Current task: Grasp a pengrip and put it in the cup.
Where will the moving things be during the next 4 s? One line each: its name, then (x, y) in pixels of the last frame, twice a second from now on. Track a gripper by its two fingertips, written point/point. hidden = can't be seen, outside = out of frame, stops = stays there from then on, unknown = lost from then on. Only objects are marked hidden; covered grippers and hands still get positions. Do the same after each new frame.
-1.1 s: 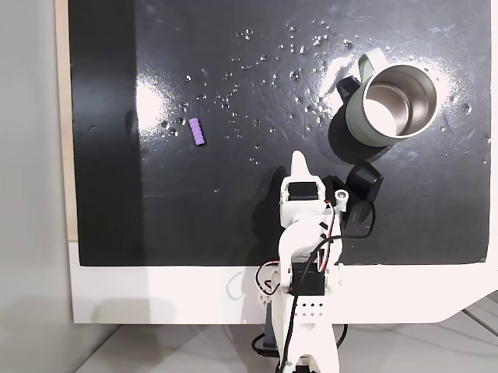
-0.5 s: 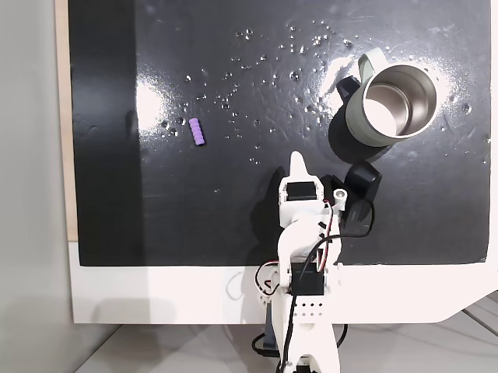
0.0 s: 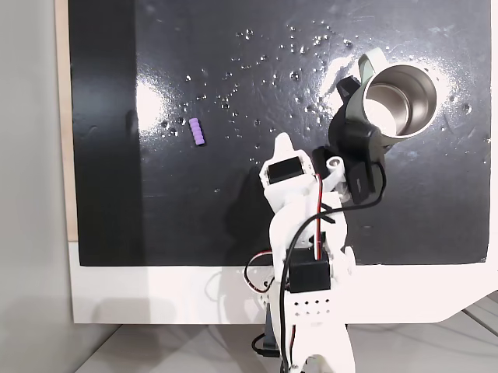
gripper: (285, 138)/(285, 138) (264, 94)/(264, 94) (216, 82)/(216, 82) (199, 112)/(199, 112) (202, 127)/(175, 130) (209, 135)/(184, 138) (206, 131)/(204, 132) (211, 104)/(211, 104) (288, 77)/(288, 76)

